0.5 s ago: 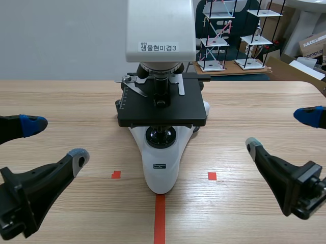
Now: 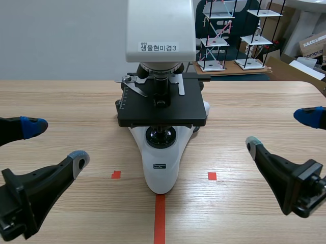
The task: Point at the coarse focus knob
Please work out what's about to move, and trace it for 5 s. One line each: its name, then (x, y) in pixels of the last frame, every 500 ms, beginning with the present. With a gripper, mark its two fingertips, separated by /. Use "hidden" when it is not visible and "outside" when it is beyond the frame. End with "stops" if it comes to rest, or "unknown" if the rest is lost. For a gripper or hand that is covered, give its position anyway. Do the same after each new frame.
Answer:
robot's right gripper: (258, 144)/(302, 117) (259, 143)/(301, 117) (282, 112)/(282, 112) (288, 11)/(288, 11) (240, 27)/(240, 27) (219, 40)/(219, 40) (215, 47)/(215, 47) stops

